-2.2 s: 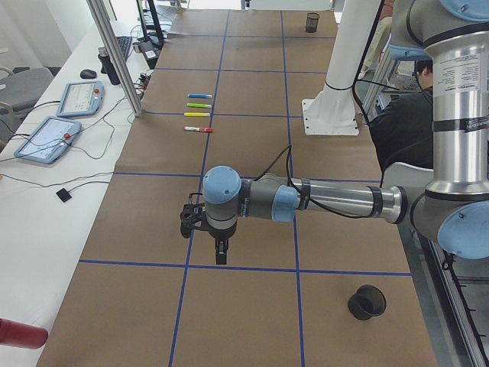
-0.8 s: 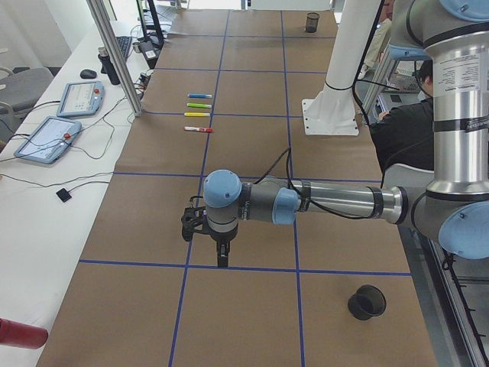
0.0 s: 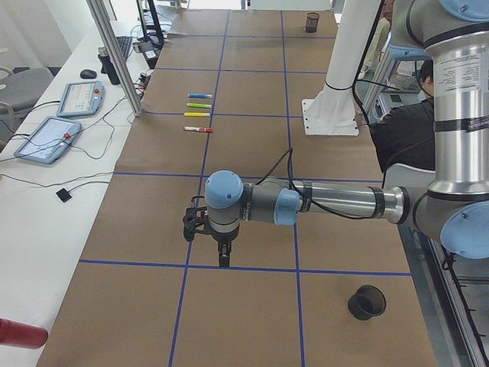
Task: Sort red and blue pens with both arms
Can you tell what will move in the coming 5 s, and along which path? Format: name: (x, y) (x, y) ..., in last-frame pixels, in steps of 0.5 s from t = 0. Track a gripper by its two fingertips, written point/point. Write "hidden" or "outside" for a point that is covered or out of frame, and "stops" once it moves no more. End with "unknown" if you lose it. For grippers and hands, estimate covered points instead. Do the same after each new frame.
robot's left gripper: (224, 262)/(225, 235) (207, 248)/(211, 221) (185, 214)/(192, 191) (179, 168)/(186, 149) (181, 137)/(185, 122) (188, 129)/(190, 116) (196, 131)/(198, 118) (200, 134)/(202, 123) (204, 137)/(206, 128) (205, 136)/(207, 130) (205, 132)/(205, 130)
robot's right gripper: (252, 9)/(253, 3) (245, 6)/outside (242, 6)/(243, 0) (244, 12)/(243, 7) (238, 19)/(237, 13) (222, 27)/(223, 20) (218, 49)/(220, 41) (213, 54)/(216, 47) stops

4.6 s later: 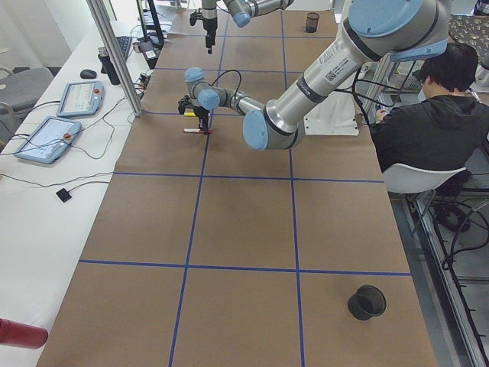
red and white marker: (197, 131) (192, 128) (186, 128) (181, 130) (175, 132) (172, 133) (171, 134) stops
robot's left gripper: (206, 135)/(207, 131) (203, 132)/(203, 130) (191, 130)/(192, 128) (182, 132)/(182, 130) (183, 136)/(183, 133) (183, 136)/(183, 134) stops
robot's right gripper: (212, 55)/(215, 47) (211, 55)/(214, 48) (205, 67)/(208, 58) (203, 82)/(205, 73) (205, 92)/(207, 82) (206, 98)/(208, 89) (207, 99)/(208, 92) stops

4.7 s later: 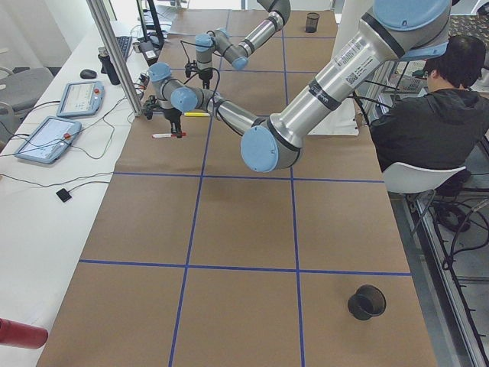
red and white marker: (169, 135) (169, 135) (169, 135) (168, 135) (167, 135) (163, 143) (164, 158) (166, 175) (174, 185) (182, 195) (190, 204)
blue marker: hidden hidden hidden hidden hidden (200, 67) (206, 52) (215, 30) (237, 21) (259, 12) (281, 3)
robot's left gripper: (180, 138)/(180, 135) (180, 138)/(180, 136) (179, 138)/(180, 136) (179, 138)/(179, 135) (178, 138)/(178, 135) (174, 144)/(174, 141) (172, 157)/(172, 154) (177, 183)/(179, 180) (192, 208)/(194, 205) (200, 216)/(202, 213) (201, 211)/(203, 208)
robot's right gripper: (208, 100)/(209, 94) (209, 100)/(209, 95) (209, 100)/(209, 95) (209, 99)/(209, 97) (207, 96)/(207, 95) (208, 79)/(208, 77) (216, 53)/(215, 51) (226, 31)/(225, 29) (244, 18)/(243, 16) (272, 4)/(271, 2) (296, 2)/(295, 1)

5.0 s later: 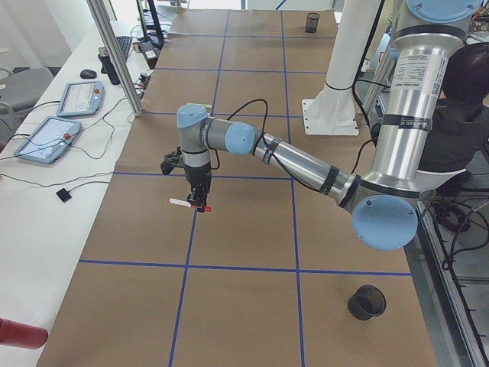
red and white marker: (190, 205) (191, 201) (192, 197) (193, 193) (194, 190) (194, 188) (195, 186) stops
blue marker: (282, 2) (292, 2) (301, 2) (311, 2) (313, 3) (314, 4) (315, 5) (316, 7) (316, 10) (315, 15) (313, 19)
robot's left gripper: (201, 211)/(203, 208) (203, 209)/(205, 206) (204, 206)/(206, 203) (204, 202)/(206, 198) (206, 198)/(208, 195) (206, 197)/(208, 194) (206, 194)/(208, 191) stops
robot's right gripper: (297, 2)/(296, 1) outside outside outside (322, 0)/outside (322, 2)/(322, 1) (324, 3)/(324, 3) (325, 5)/(325, 4) (325, 6)/(326, 5) (323, 7)/(323, 5) (313, 7)/(314, 3)

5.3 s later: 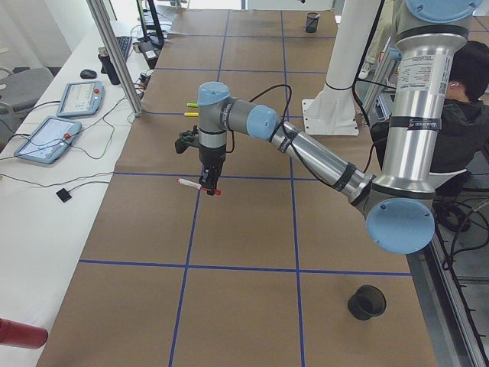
red and white marker: (199, 187) (226, 216) (252, 245) (286, 268) (329, 283) (354, 279) (370, 279) (375, 285) (372, 292) (369, 298) (369, 298)
robot's left gripper: (212, 198)/(214, 195) (219, 213)/(221, 210) (254, 249)/(254, 245) (305, 272)/(303, 267) (343, 276)/(339, 272) (369, 272)/(365, 268) (382, 270)/(377, 266) (388, 275)/(383, 271) (387, 278)/(382, 274) (392, 284)/(374, 271) (368, 289)/(345, 267)
robot's right gripper: (302, 6)/(302, 1) (274, 3)/outside (254, 11)/(256, 3) (244, 15)/(247, 8) stops

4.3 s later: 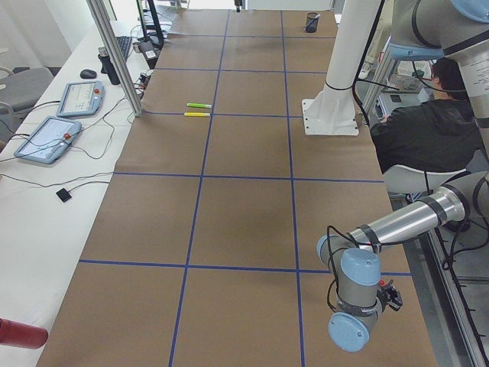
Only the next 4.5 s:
robot's left gripper: (388, 280)/(380, 274) (384, 289)/(359, 268) (326, 285)/(308, 259) (258, 262)/(248, 234) (220, 251)/(217, 222) (198, 262)/(202, 232) (183, 277)/(191, 247) (182, 264)/(190, 236) (187, 257)/(193, 230) (190, 260)/(196, 233)
robot's right gripper: (241, 15)/(244, 9) (242, 14)/(244, 8) (243, 12)/(245, 7) (242, 12)/(244, 7) (241, 13)/(243, 7) (244, 10)/(247, 4) (248, 6)/(251, 0) (252, 6)/(255, 0) stops

